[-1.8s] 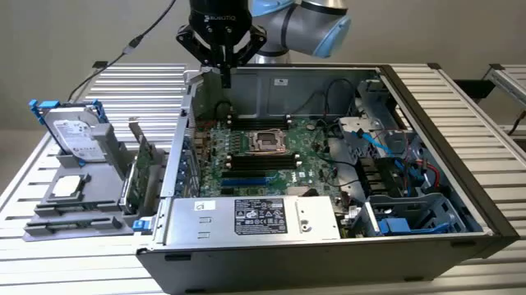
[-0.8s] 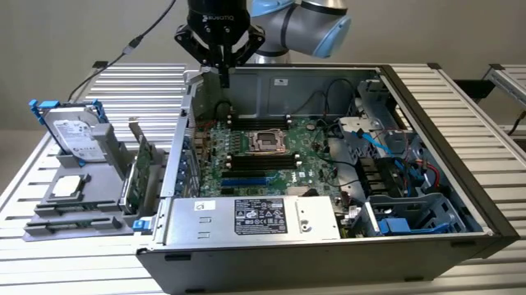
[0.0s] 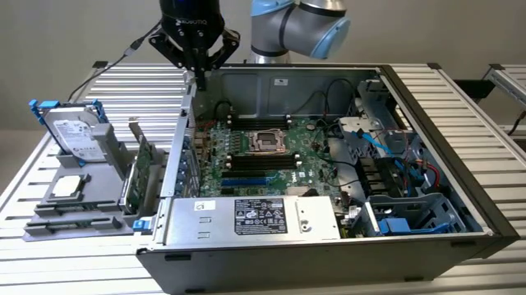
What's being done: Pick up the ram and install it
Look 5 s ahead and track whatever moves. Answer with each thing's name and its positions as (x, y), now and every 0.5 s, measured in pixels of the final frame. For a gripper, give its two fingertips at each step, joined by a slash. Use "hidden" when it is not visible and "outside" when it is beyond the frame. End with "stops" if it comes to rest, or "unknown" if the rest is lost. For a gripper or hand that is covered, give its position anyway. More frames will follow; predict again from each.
gripper: (203, 88)/(202, 88) (189, 92)/(189, 92) (176, 95)/(175, 95) (163, 99)/(162, 99) (149, 102)/(148, 102) (136, 105)/(135, 105) (124, 108)/(124, 108) (115, 112)/(114, 112) (107, 117)/(106, 117) (99, 121)/(99, 121) (92, 125)/(91, 125)

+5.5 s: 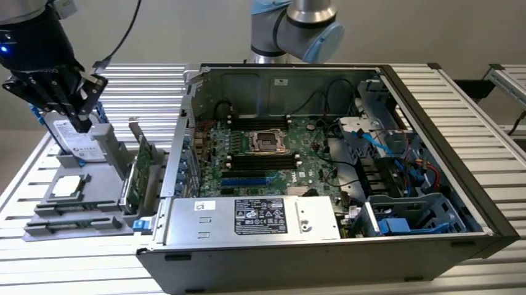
gripper: (85, 130)/(85, 130) (78, 134)/(78, 134) (72, 139)/(71, 139) (65, 144)/(64, 144) (61, 146)/(61, 146) stops

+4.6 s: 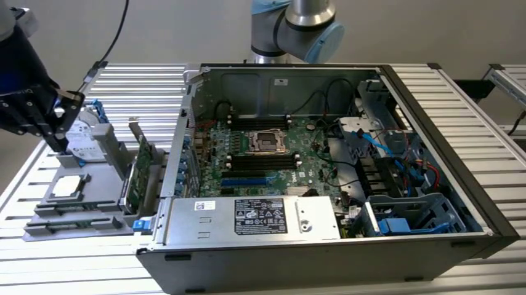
gripper: (62, 149)/(61, 149) (62, 150)/(61, 150) (62, 151)/(61, 152) (62, 153)/(62, 153) (62, 154)/(62, 154) (63, 156)/(62, 156) (63, 157)/(62, 157) (63, 158)/(63, 158) stops

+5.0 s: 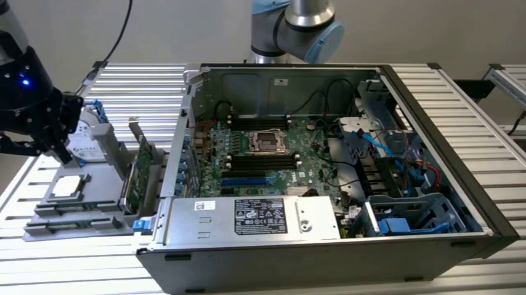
gripper: (64, 162)/(64, 162) (64, 163)/(64, 163) (65, 164)/(65, 164) (65, 165)/(65, 165) (65, 165)/(65, 165) (65, 166)/(65, 166) (65, 167)/(64, 167) (66, 164)/(62, 170) (64, 167)/(59, 177) (62, 175)/(56, 186) (60, 184)/(54, 195)

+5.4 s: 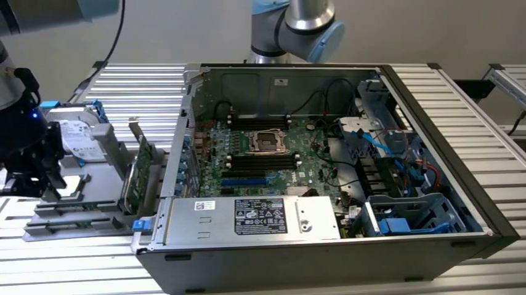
gripper: (59, 190)/(53, 201) (60, 195)/(54, 206) (61, 198)/(56, 209) (63, 201)/(58, 212) (66, 204)/(61, 215) (68, 207)/(64, 217) (71, 209)/(66, 220) (73, 212)/(69, 223) (75, 216)/(71, 226) (77, 219)/(73, 230) (78, 220)/(75, 230)

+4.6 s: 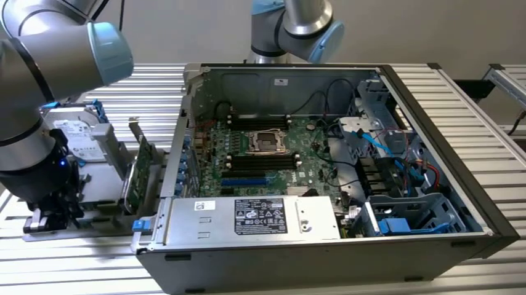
green RAM stick: (71, 225) (71, 225) (71, 225) (71, 225) (71, 225) (71, 225) (69, 222) (65, 215) (61, 209) (57, 203) (57, 198)
gripper: (77, 219)/(73, 230) (78, 220)/(75, 231) (77, 223)/(76, 228) (77, 224)/(76, 226) (77, 224)/(76, 226) (77, 224)/(76, 226) (74, 222)/(74, 224) (70, 217)/(69, 219) (63, 211)/(62, 213) (60, 203)/(60, 205) (61, 196)/(60, 198)

